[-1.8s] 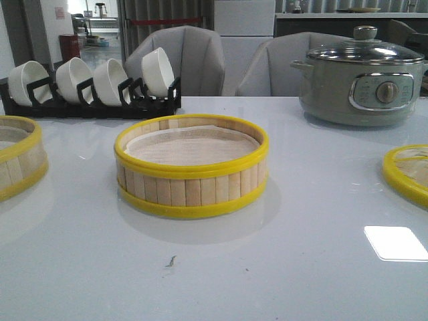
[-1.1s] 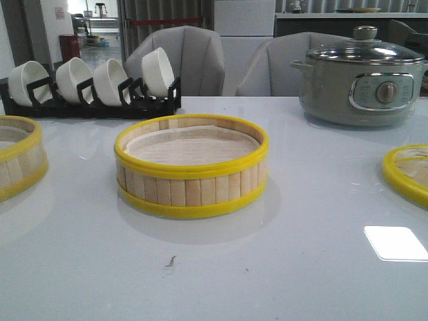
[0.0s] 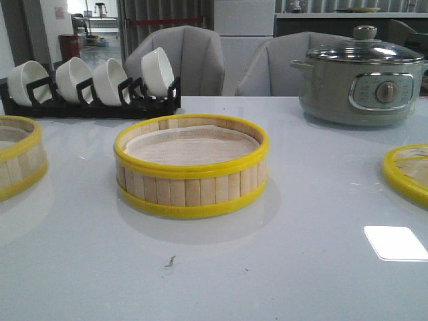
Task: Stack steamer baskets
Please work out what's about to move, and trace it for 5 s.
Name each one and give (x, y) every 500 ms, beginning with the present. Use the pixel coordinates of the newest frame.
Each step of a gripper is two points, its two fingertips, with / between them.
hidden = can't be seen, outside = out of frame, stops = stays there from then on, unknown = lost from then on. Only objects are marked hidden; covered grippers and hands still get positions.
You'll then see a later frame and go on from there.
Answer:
left gripper: outside outside outside outside outside outside outside outside outside (1, 138)/(53, 144) (30, 148)/(47, 154)

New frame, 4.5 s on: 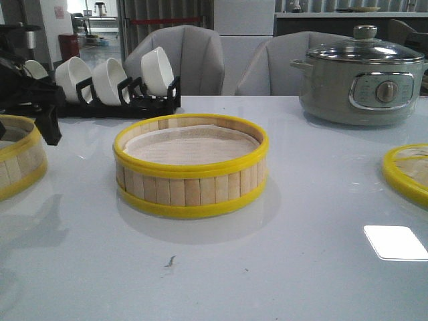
yellow-rimmed bamboo steamer basket: (16, 156) (21, 150) (69, 118) (183, 104) (191, 114) (188, 117) (184, 121) (186, 121) (188, 127) stops
left gripper: (1, 138)/(53, 144) (35, 144)/(52, 150) (117, 100)/(134, 107) (240, 93)/(257, 100) (247, 119)/(264, 126) (244, 118)/(261, 125) (241, 117)/(258, 123) (242, 116)/(260, 122) (245, 116)/(265, 121) outside outside

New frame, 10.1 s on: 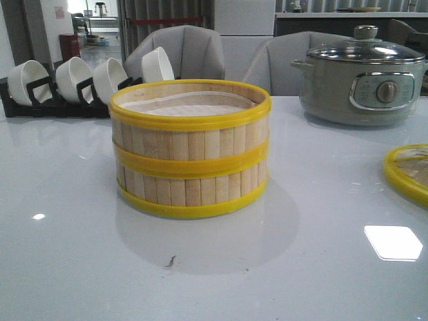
woven steamer lid with yellow rim: (412, 173) (412, 173) (411, 173) (409, 174) (395, 113) (266, 38) (191, 87) (191, 92) (189, 94) (190, 96) (190, 98)
right gripper: outside outside outside outside (411, 88)/(427, 86) (265, 7)/(285, 8) (185, 58)/(204, 56) (184, 65)/(202, 63) (182, 66)/(201, 63) (181, 51)/(204, 47) (179, 36)/(206, 32)

